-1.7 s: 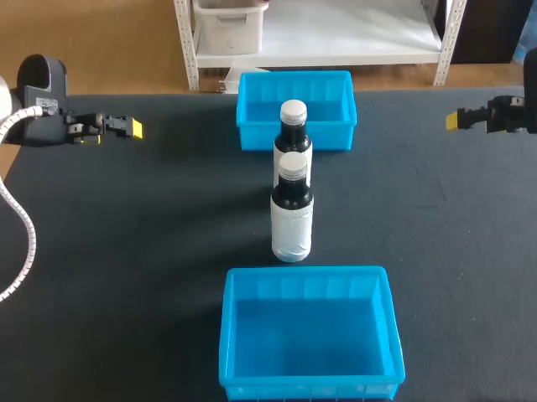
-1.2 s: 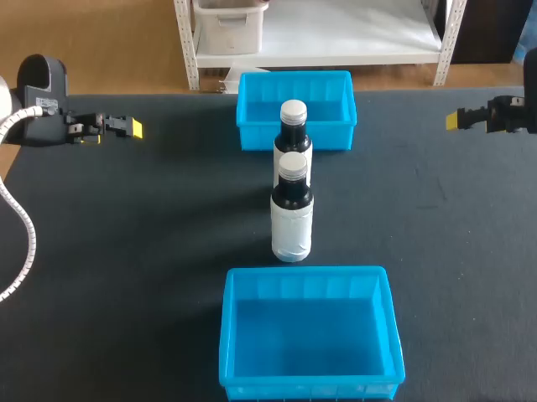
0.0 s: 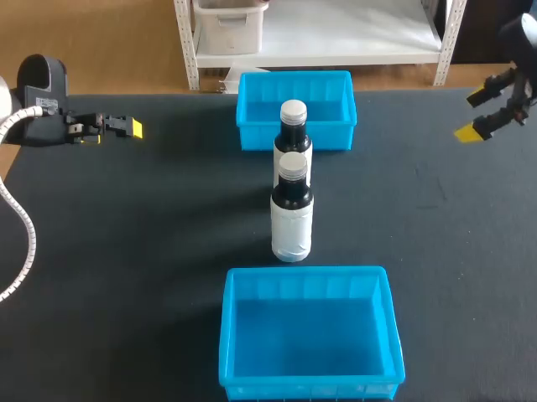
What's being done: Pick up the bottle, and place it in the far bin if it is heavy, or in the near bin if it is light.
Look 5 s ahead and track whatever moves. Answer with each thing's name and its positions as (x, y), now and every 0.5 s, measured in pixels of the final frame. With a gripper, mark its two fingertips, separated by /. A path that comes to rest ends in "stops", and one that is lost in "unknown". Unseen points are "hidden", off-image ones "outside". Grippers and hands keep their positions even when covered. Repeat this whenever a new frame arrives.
dark bottle with white label and cap: (292, 210) (292, 210) (292, 210) (292, 210) (292, 210) (292, 210) (292, 210) (291, 211) (292, 211) (298, 206) (321, 191)
robot's right gripper: (459, 136)/(469, 105) (415, 155)/(410, 120) (361, 185)/(362, 148) (324, 191)/(322, 153) (301, 200)/(298, 162) (286, 203)/(285, 166) (285, 202)/(284, 173) (283, 199)/(282, 178) (282, 197)/(281, 179) (286, 191)/(286, 173) (304, 175)/(304, 157)

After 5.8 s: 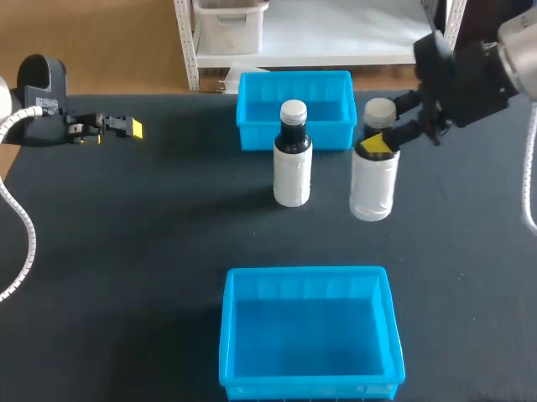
dark bottle with white label and cap: (375, 162) (404, 147) (426, 126) (433, 104) (416, 71) (373, 55) (325, 52) (291, 53) (273, 62) (271, 74) (273, 81)
robot's right gripper: (366, 145)/(367, 127) (397, 130)/(397, 111) (424, 109)/(420, 91) (435, 83)/(428, 68) (416, 50)/(408, 36) (365, 28)/(361, 15) (311, 24)/(312, 13) (279, 31)/(283, 20) (259, 42)/(265, 31) (258, 54)/(266, 43) (261, 59)/(270, 48)

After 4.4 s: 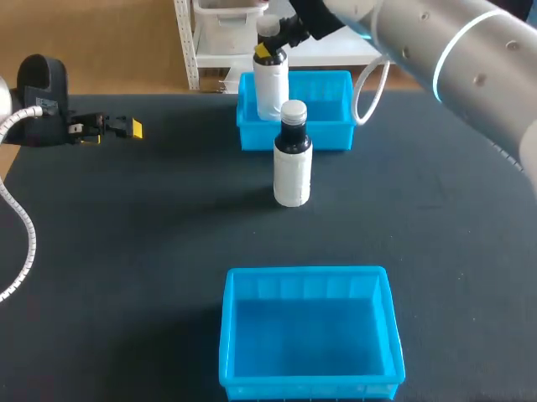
dark bottle with white label and cap: (270, 73) (273, 80) stops
robot's right gripper: (258, 52)/(266, 41) (261, 58)/(269, 47) (261, 63)/(269, 52) (260, 70)/(277, 50) (311, 75)/(319, 55) (364, 83)/(358, 62) (359, 122)/(346, 101) (328, 140)/(318, 114) (303, 146)/(297, 117) (289, 147)/(287, 116) (285, 147)/(284, 119)

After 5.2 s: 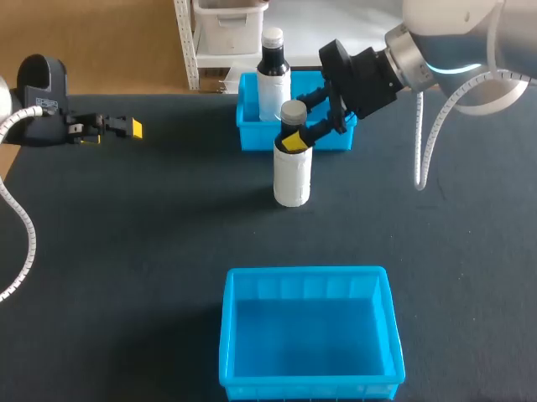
dark bottle with white label and cap: (293, 156) (293, 157) (304, 148) (340, 130) (380, 104) (419, 75) (389, 47) (351, 43) (331, 56) (322, 68) (318, 76)
robot's right gripper: (285, 145)/(284, 120) (285, 141)/(284, 126) (292, 133)/(292, 118) (326, 110)/(326, 95) (379, 87)/(382, 72) (412, 54)/(416, 39) (384, 27)/(388, 13) (343, 24)/(347, 11) (322, 38)/(325, 25) (312, 52)/(316, 40) (308, 57)/(313, 45)

